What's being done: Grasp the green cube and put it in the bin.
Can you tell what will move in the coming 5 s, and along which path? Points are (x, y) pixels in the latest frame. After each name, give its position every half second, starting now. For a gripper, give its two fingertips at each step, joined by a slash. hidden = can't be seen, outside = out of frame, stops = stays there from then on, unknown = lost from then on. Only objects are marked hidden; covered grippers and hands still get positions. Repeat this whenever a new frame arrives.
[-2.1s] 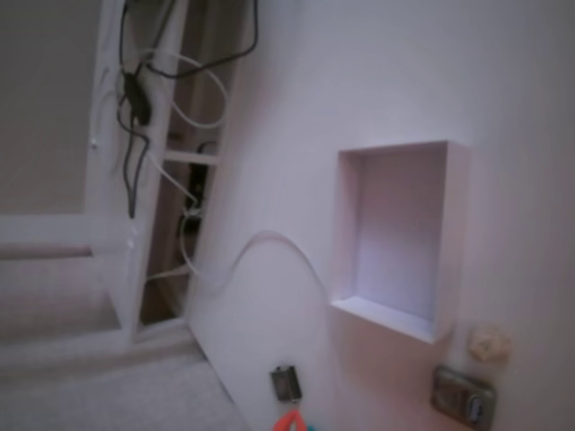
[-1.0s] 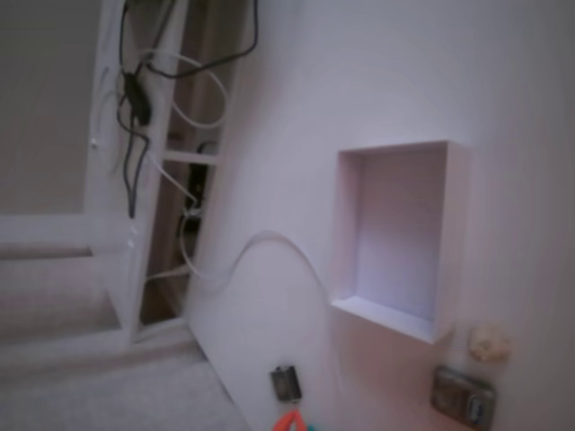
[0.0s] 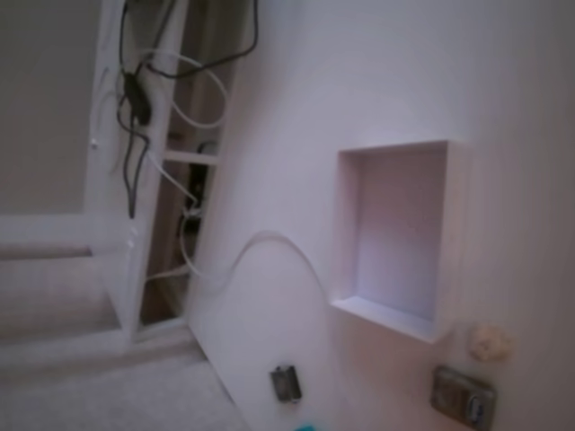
green cube: (307, 429) (307, 429) (307, 429) (307, 429) (307, 429) (311, 428) (313, 427) (309, 424) (281, 416) (247, 341) (286, 266)
orange gripper: outside outside outside (293, 429)/(300, 428) outside outside outside (294, 429)/(318, 420) (267, 421)/(292, 409) (230, 342)/(263, 336) (266, 260)/(307, 266)

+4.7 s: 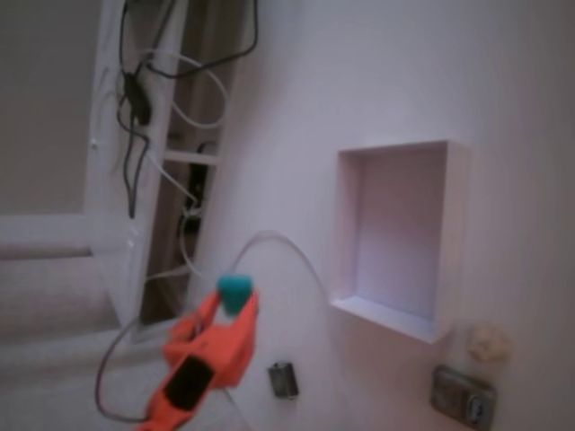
green cube: (235, 294) (319, 248) (367, 237) (375, 237) stops
orange gripper: (217, 293)/(255, 292) (299, 238)/(342, 249) (311, 221)/(365, 238) (178, 301)/(226, 294) (181, 343)/(224, 334) (225, 369)/(265, 367) (270, 396)/(305, 399) (295, 405)/(314, 406) (311, 408)/(315, 407) stops

